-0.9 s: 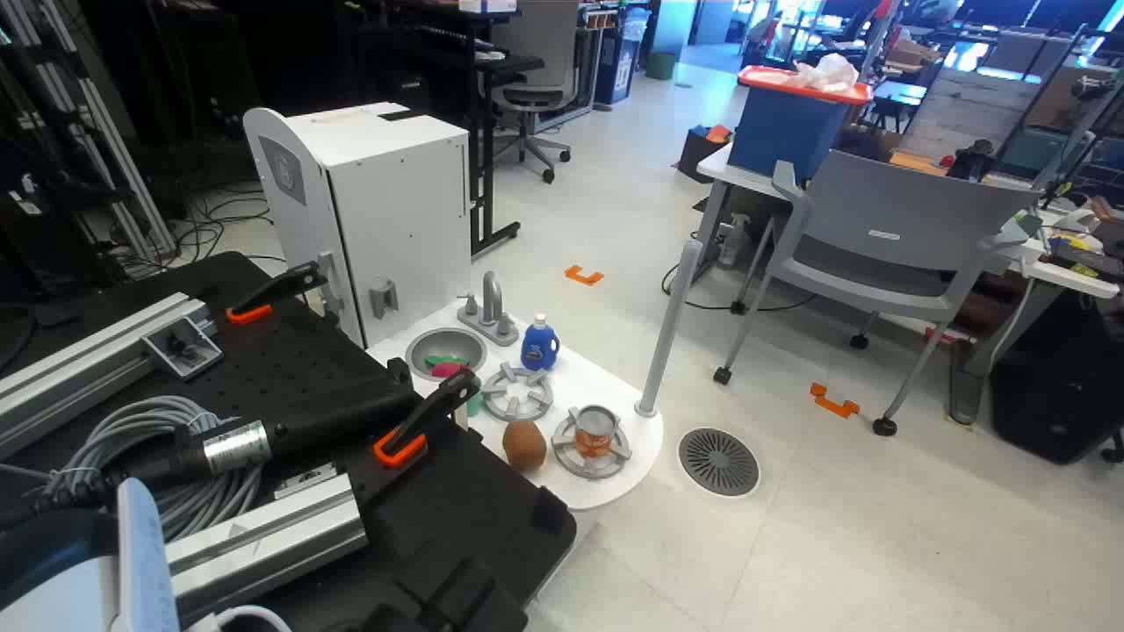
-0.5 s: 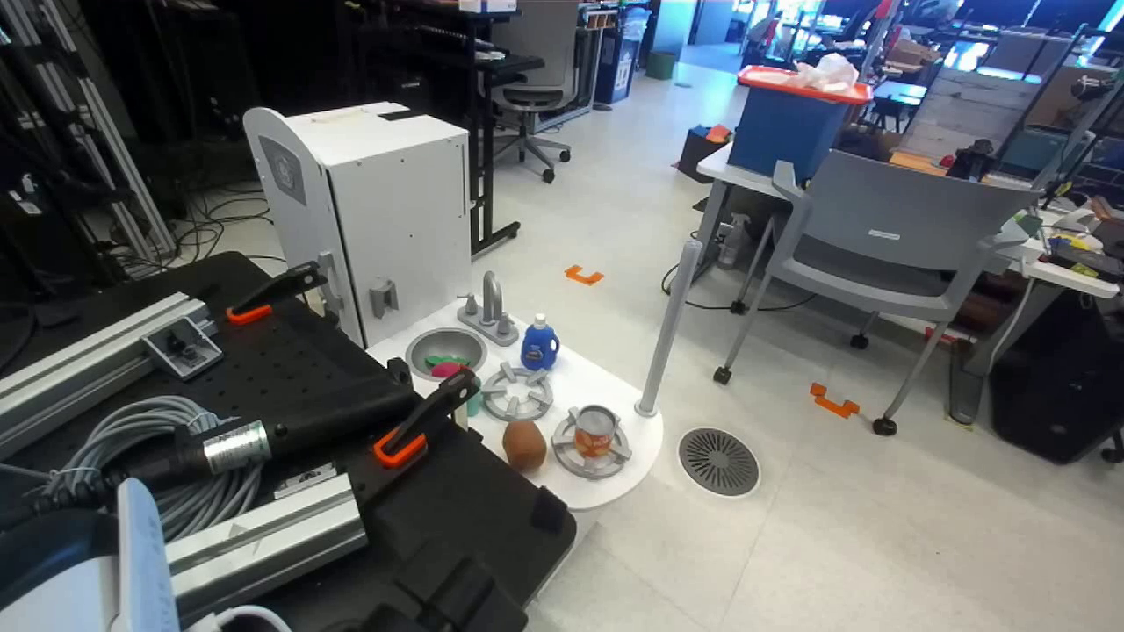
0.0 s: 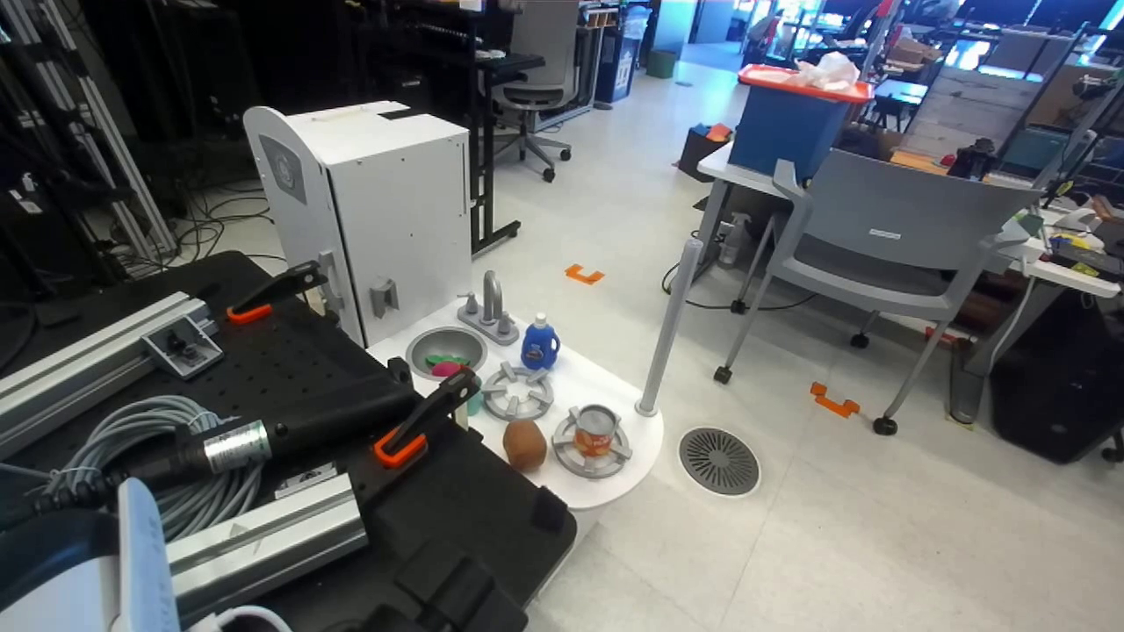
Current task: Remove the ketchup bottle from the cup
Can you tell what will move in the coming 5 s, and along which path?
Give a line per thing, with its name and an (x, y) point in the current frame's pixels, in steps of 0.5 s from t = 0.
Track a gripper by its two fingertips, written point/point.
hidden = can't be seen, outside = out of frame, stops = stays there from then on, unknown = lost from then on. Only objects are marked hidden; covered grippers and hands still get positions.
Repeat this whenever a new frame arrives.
red ketchup bottle: (467, 390) (467, 390) (467, 390) (467, 390) (467, 390) (467, 390) (468, 389) (472, 386) (472, 356) (472, 323) (497, 334)
gripper: (500, 44)/(420, 5) (474, 239)/(422, 210) (482, 301)/(442, 278) (486, 332)/(449, 311) (482, 375)/(447, 355) (481, 389)/(447, 369) (472, 382)/(453, 371) (476, 378)/(463, 372) (465, 356)/(452, 349) (475, 309)/(463, 303) (501, 323)/(490, 315)

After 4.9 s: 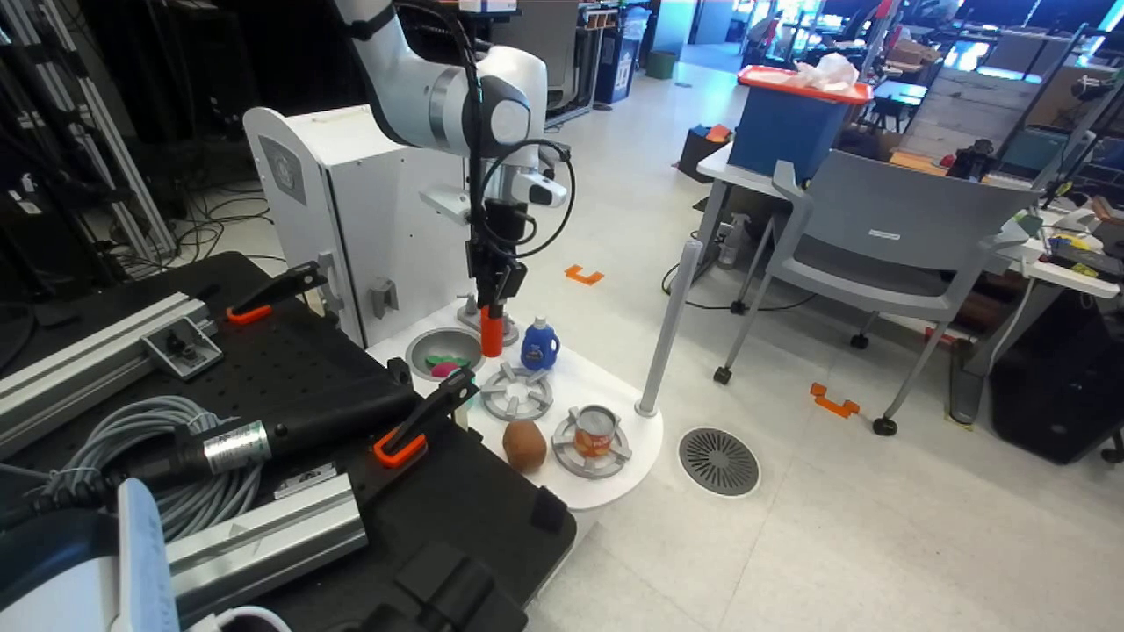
red ketchup bottle: (492, 328) (528, 369) (522, 360) (516, 353) (514, 359) (512, 365) (516, 371) stops
gripper: (495, 317)/(484, 309) (532, 361)/(522, 352) (523, 349)/(515, 341) (519, 344)/(510, 335) (519, 346)/(511, 337) (514, 355)/(507, 345) (516, 361)/(510, 351) (521, 366)/(516, 356) (508, 362)/(503, 353) (512, 361)/(505, 347) (514, 350)/(500, 326)

